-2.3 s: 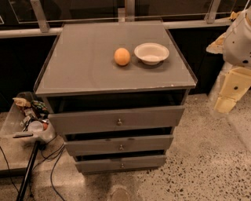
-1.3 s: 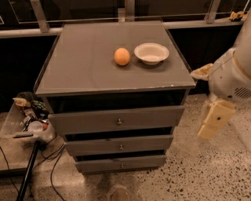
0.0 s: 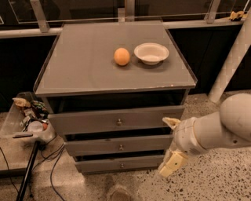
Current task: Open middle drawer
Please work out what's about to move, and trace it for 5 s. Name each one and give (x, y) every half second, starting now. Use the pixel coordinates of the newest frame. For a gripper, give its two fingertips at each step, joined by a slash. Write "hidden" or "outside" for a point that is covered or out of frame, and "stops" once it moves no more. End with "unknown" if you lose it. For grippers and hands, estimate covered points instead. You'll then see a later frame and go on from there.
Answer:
robot gripper: (163, 119)/(163, 175) (163, 122)/(162, 174) (164, 124)/(161, 173) (163, 127)/(159, 172) (161, 130)/(156, 173) (159, 132)/(153, 174) (158, 134)/(153, 174) (156, 135)/(151, 174) (156, 133)/(149, 170) (152, 132)/(147, 169) (149, 131)/(145, 168)

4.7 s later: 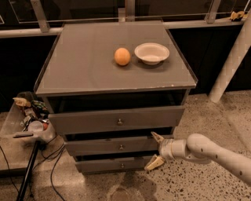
robot gripper: (151, 132)/(146, 169) (148, 130)/(144, 167) (148, 129)/(143, 164) (148, 129)/(143, 163) (145, 129)/(142, 165) (146, 130)/(142, 165) (145, 131)/(140, 161) (144, 133)/(140, 152) (142, 135)/(141, 144) (142, 136)/(140, 145) (140, 139)/(140, 148)

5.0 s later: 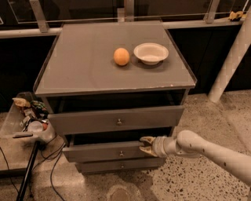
gray wooden drawer with metal knob: (119, 147) (119, 148) (119, 149) (119, 150) (119, 150) (119, 150) (119, 150) (119, 150) (119, 150) (119, 152) (120, 154)
robot gripper: (140, 139)/(140, 148) (139, 142)/(139, 148) (139, 144)/(139, 150) (140, 143)/(139, 153) (142, 140)/(141, 161) (145, 137)/(142, 169) (147, 133)/(143, 172) (144, 138)/(141, 166) (141, 145)/(140, 155) (143, 152)/(142, 158) (148, 164)/(148, 166)

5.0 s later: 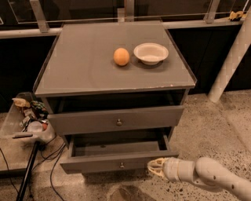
robot gripper: (148, 164)/(148, 166) (148, 164)/(148, 167) (146, 161)/(146, 164) (149, 148)/(146, 178) (149, 144)/(146, 184) (147, 144)/(144, 185) (149, 142)/(144, 182) (145, 148)/(142, 172) (144, 151)/(141, 166) (144, 153)/(142, 163) (144, 157)/(144, 166)

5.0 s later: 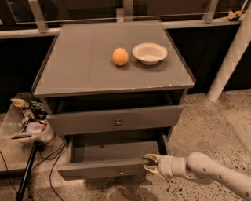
robot gripper: (144, 157)/(144, 166) (146, 162)/(146, 169) (149, 177)/(149, 180) (152, 169)/(150, 186) (155, 160)/(151, 192) (156, 155)/(151, 197) (153, 155)/(148, 199) (153, 154)/(147, 198) (150, 150)/(145, 192) (148, 145)/(142, 186) (145, 145)/(140, 182)

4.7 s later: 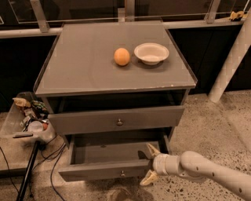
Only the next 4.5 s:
gray wooden drawer with metal knob: (120, 158) (120, 158) (120, 158) (120, 159) (120, 160) (120, 162) stops
robot gripper: (147, 144)/(141, 185) (145, 146)/(139, 180) (144, 151)/(140, 178) (144, 156)/(141, 176) (144, 161)/(142, 174) (145, 167)/(144, 177) (144, 168)/(144, 177) stops

